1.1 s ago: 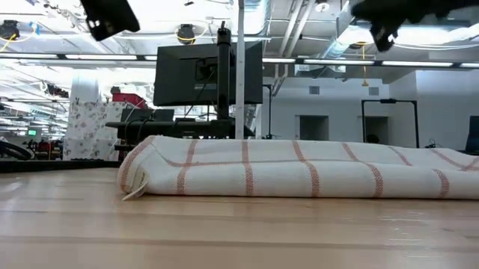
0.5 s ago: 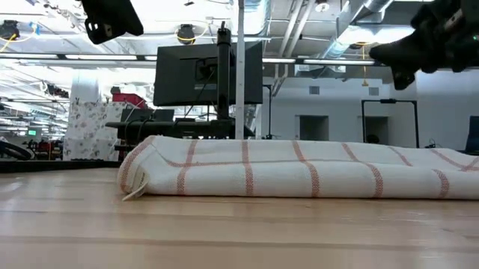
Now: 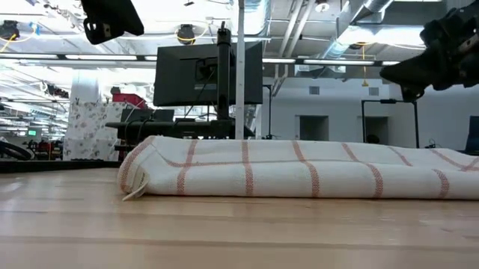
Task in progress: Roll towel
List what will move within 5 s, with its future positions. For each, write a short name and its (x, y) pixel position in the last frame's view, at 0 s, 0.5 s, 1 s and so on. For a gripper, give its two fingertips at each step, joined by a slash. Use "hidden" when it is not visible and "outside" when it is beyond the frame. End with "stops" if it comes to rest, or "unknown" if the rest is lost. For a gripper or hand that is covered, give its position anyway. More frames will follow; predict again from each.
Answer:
robot's left gripper: (148, 23)/(148, 23) (148, 27)/(148, 27) outside (160, 46)/(160, 46) (105, 68)/(105, 68) (111, 46)/(110, 46) (121, 60)/(121, 60) stops
robot's right gripper: (381, 73)/(380, 74) (377, 77)/(376, 79) (376, 83)/(375, 85) stops

